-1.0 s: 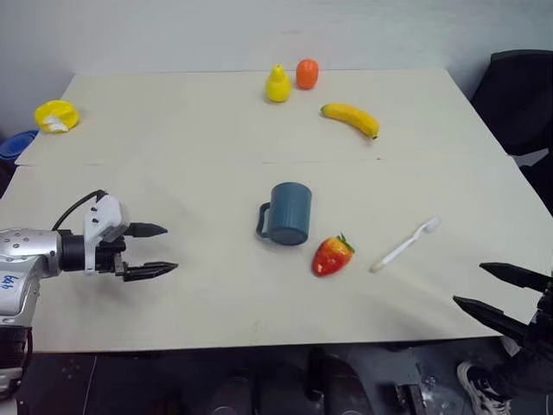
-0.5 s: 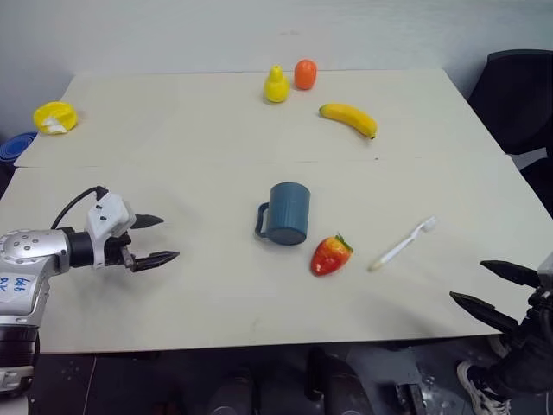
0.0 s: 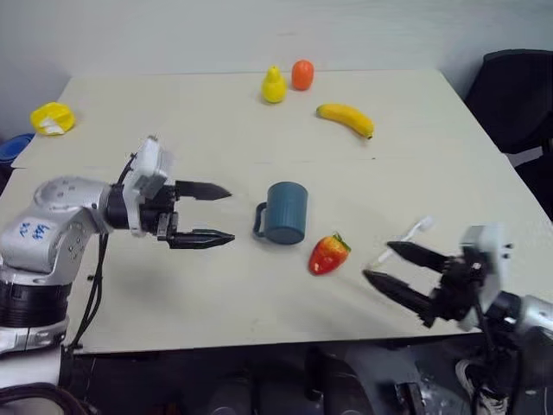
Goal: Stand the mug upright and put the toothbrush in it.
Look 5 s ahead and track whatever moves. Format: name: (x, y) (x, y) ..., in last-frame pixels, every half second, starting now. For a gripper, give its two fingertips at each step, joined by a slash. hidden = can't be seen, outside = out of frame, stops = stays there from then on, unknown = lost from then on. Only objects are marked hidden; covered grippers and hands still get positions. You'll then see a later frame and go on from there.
blue mug: (286, 214) (280, 213) (280, 213) (280, 213) (280, 213) (280, 213) (293, 212) (293, 212) (297, 212) (301, 224) (302, 204)
red strawberry: (331, 256) (325, 253) (325, 252) (371, 213) (498, 296) (506, 299) (516, 314) (516, 314) (516, 314) (522, 320) (519, 315)
white toothbrush: (405, 245) (397, 239) (397, 239) (397, 239) (397, 239) (397, 239) (410, 246) (410, 246) (414, 246) (416, 248) (412, 246)
left gripper: (232, 195)/(235, 237) (262, 222)/(245, 276) (264, 220)/(249, 273) (272, 220)/(258, 271) (289, 221)/(274, 273) (276, 200)/(269, 248) (217, 195)/(237, 206) (264, 216)/(267, 221) (282, 201)/(278, 216) (289, 208)/(282, 219) (283, 185)/(284, 216)
right gripper: (362, 271)/(386, 243) (320, 265)/(344, 255) (308, 250)/(333, 241) (359, 210)/(385, 206) (483, 288)/(506, 290) (511, 271)/(509, 259) (396, 278)/(416, 221) (370, 269)/(385, 207) (360, 270)/(380, 210) (367, 275)/(390, 218) (389, 255)/(419, 209)

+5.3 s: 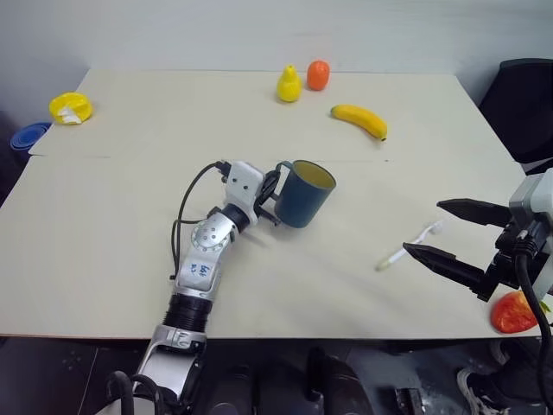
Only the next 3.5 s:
blue mug: (303, 193) (299, 207) (291, 210) (272, 211) (268, 211) (264, 210) (263, 210) (268, 210)
red strawberry: (518, 312) (513, 310) hidden (493, 284) (490, 284) (486, 284) (486, 284) (488, 288)
white toothbrush: (410, 245) (410, 245) (404, 243) (385, 237) (369, 235) (347, 134) (283, 146) (264, 177)
left gripper: (280, 171)/(286, 214) (249, 180)/(273, 203) (223, 182)/(231, 222) (250, 173)/(240, 223) (260, 170)/(246, 221) (233, 167)/(228, 211) (210, 160)/(213, 202) (219, 151)/(224, 190)
right gripper: (402, 244)/(436, 204) (396, 247)/(429, 212) (403, 228)/(413, 216) (381, 217)/(388, 210) (367, 222)/(374, 213) (345, 129)/(348, 117) (276, 135)/(285, 128) (291, 154)/(319, 126)

